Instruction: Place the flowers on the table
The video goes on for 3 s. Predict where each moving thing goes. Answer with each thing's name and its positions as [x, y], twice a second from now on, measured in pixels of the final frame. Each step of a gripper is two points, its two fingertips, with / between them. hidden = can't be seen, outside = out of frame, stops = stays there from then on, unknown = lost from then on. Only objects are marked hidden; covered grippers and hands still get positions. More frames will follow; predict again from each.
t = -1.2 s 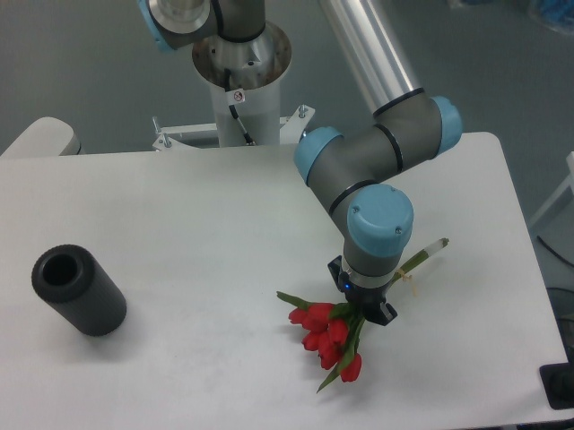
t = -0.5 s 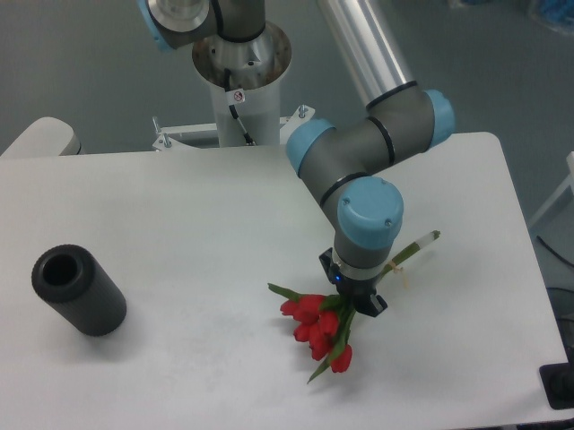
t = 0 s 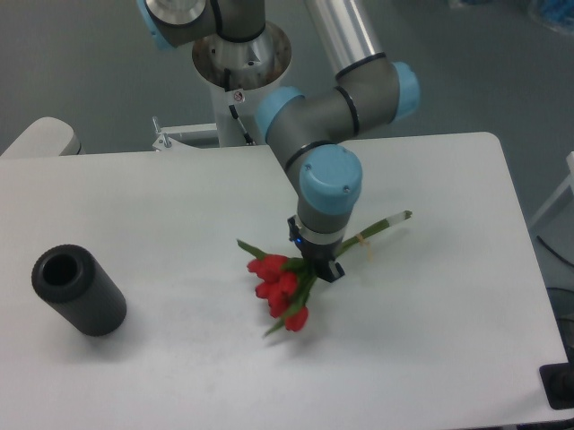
red tulip bouquet: [305, 270] [287, 260] [269, 250] [251, 240] stops
gripper: [313, 269]/[309, 264] [281, 246]/[279, 240] [253, 242]/[247, 222] [258, 251]/[245, 209] [289, 269]/[272, 227] [347, 303]/[324, 261] [379, 331]/[352, 288]

